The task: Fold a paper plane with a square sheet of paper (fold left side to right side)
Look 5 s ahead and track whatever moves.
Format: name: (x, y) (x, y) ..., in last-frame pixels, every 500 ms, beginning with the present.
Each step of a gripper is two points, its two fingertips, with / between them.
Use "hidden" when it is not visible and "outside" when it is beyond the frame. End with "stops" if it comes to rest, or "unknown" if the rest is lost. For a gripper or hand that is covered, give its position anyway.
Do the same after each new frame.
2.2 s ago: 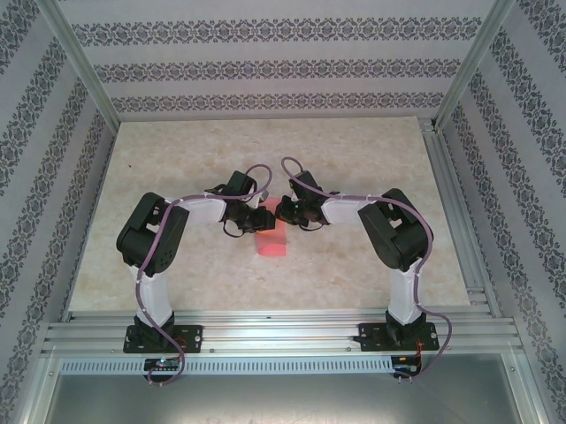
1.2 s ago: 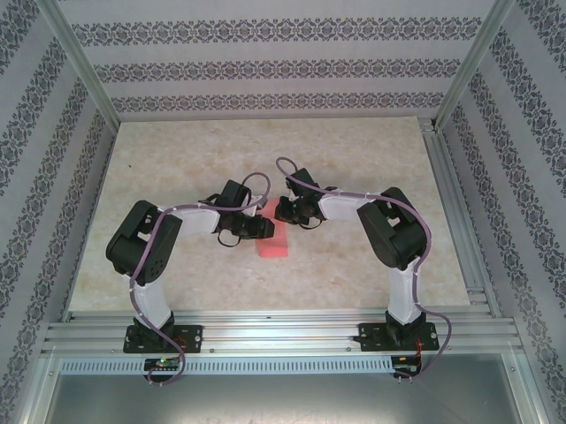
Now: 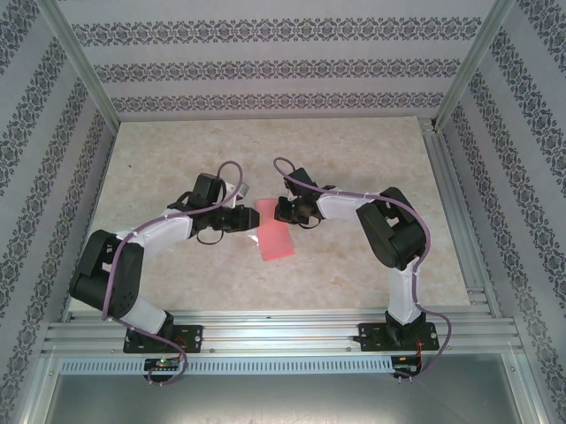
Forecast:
robot's left gripper: (257, 226)/(262, 225) (266, 226)/(270, 224) (270, 232)/(274, 231) (271, 233)/(275, 231) (272, 231)/(277, 230) (269, 222)/(274, 221) (269, 208)/(275, 206) (263, 190)/(268, 188) (239, 171)/(246, 170) (239, 230)/(245, 229) (252, 231)/(257, 231)
robot's right gripper: (278, 218)/(280, 218) (278, 218)/(280, 218) (280, 217)/(284, 217) (285, 239)/(288, 239) (286, 247)/(288, 248) (285, 248)/(287, 249) (285, 248)/(287, 249) (285, 248)/(287, 249) (282, 241)/(289, 242) (263, 206)/(267, 207) (258, 213)/(262, 214)

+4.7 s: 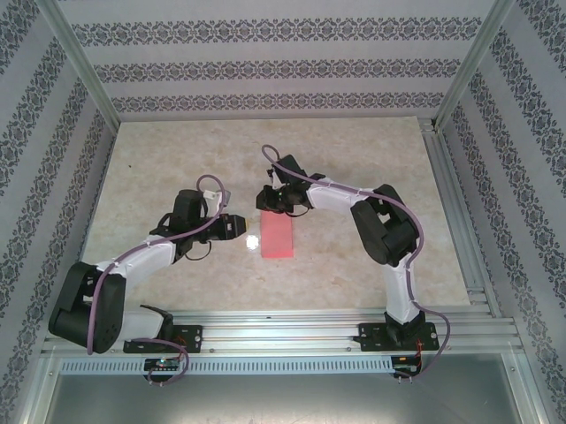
robot's left gripper: (244, 226)/(249, 225) (259, 231)/(264, 231) (266, 237)/(269, 238) (270, 237)/(272, 238) (267, 247)/(269, 249) (270, 254)/(272, 255) (267, 264)/(269, 266) (262, 246)/(265, 248) (272, 246)/(273, 247) (269, 256)/(270, 256) (261, 241)/(265, 244)

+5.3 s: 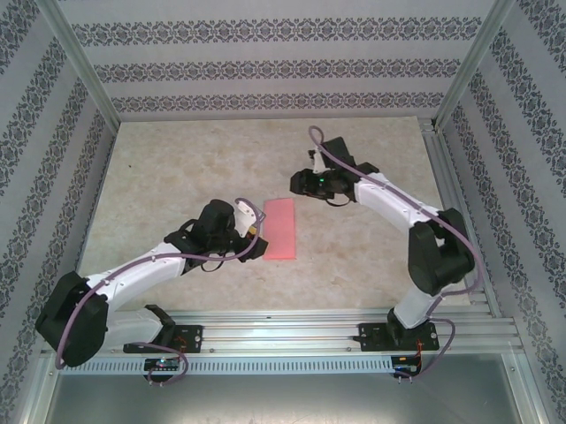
robot's left gripper: (260, 237)/(268, 244) (267, 243)/(278, 255) (265, 240)/(277, 253) (265, 239)/(277, 253) (273, 250)/(284, 266) (278, 246)/(290, 262) (285, 253)/(285, 253) (282, 250)/(282, 250) (275, 241)/(276, 241) (269, 240)/(269, 240) (267, 238)/(267, 239)
robot's right gripper: (290, 188)/(301, 191) (302, 234)/(312, 239) (289, 236)/(296, 240) (289, 235)/(291, 236) (287, 234)/(288, 235) (287, 234)/(288, 235) (286, 233)/(288, 235) (286, 229)/(296, 235) (297, 235)/(301, 237) (287, 246)/(289, 247) (286, 251)/(288, 252)

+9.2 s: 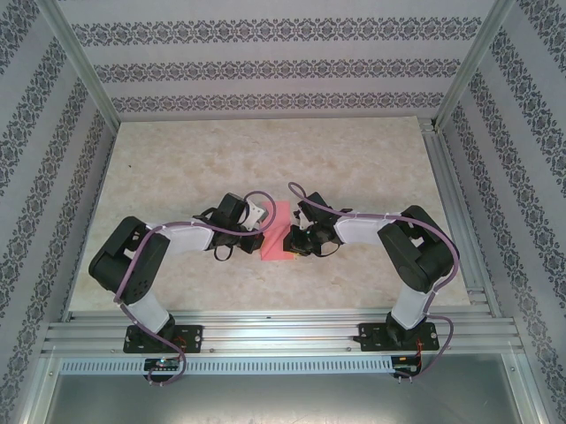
robot's right gripper: (284, 251)/(287, 252) (284, 251)/(287, 252) (284, 251)/(287, 252) (284, 251)/(287, 252) (284, 251)/(287, 252) (284, 251)/(287, 252) (284, 251)/(286, 252) (286, 247)/(290, 248) (278, 232)/(281, 233) (273, 235)/(276, 236) (275, 238)/(278, 239)

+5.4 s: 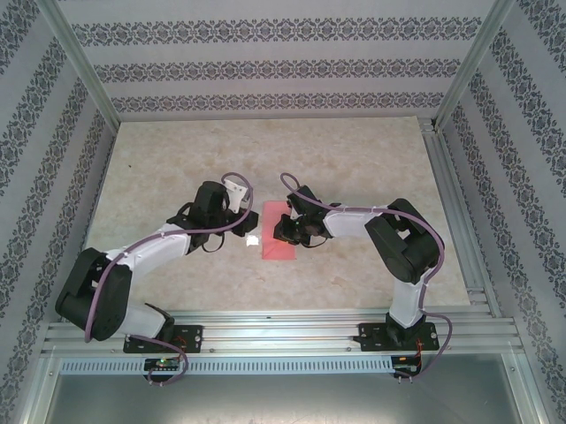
robot's left gripper: (255, 217)/(259, 219) (263, 236)/(265, 236) (261, 234)/(267, 234) (260, 232)/(268, 232) (259, 232)/(266, 232) (263, 228)/(265, 228) (268, 241)/(269, 241) (261, 229)/(269, 228) (258, 231)/(269, 229) (268, 237)/(279, 244) (272, 240)/(286, 253)
robot's right gripper: (275, 238)/(278, 239) (275, 238)/(278, 239) (275, 238)/(278, 239) (275, 238)/(278, 239) (275, 238)/(278, 239) (275, 238)/(278, 239) (275, 238)/(278, 239) (276, 230)/(282, 232) (287, 246)/(291, 247) (283, 237)/(289, 240) (278, 227)/(284, 232)

